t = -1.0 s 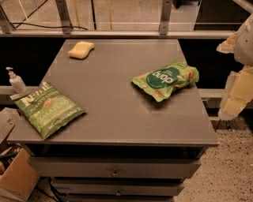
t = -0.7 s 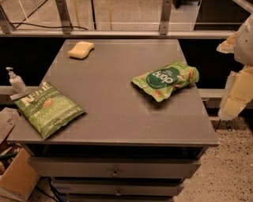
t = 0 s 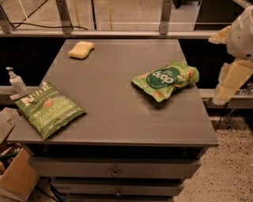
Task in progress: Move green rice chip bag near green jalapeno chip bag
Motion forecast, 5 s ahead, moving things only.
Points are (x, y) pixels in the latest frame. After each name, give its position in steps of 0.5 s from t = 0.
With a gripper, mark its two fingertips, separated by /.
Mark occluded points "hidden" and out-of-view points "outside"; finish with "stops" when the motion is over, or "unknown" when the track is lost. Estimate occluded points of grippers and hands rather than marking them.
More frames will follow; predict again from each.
green Dang rice chip bag: (166, 80) (166, 80) (166, 80) (164, 81) (162, 81) (160, 81) (158, 79) (153, 70) (144, 65) (127, 77) (111, 88)
robot gripper: (217, 103)/(210, 40) (201, 98)/(193, 46) (187, 100)/(177, 56) (186, 98)/(176, 62) (184, 94)/(175, 66) (181, 89)/(175, 68) (178, 82)/(174, 66) (173, 72)/(170, 57) (164, 69)/(162, 53) (149, 79)/(147, 63) (132, 88)/(130, 73)

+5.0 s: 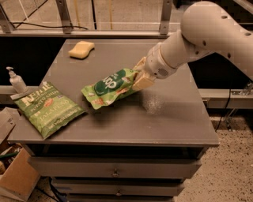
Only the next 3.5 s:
green Dang rice chip bag: (111, 88) (98, 90) (90, 93) (86, 95) (84, 96) (89, 94) stops
green Kettle jalapeno chip bag: (47, 109) (47, 109) (45, 110) (42, 112) stops
robot gripper: (132, 88)/(130, 73) (120, 91)/(118, 76) (113, 95)/(111, 79) (109, 99)/(108, 81) (106, 103)/(107, 81) (111, 113)/(111, 71) (121, 112)/(121, 65) (141, 103)/(140, 56)

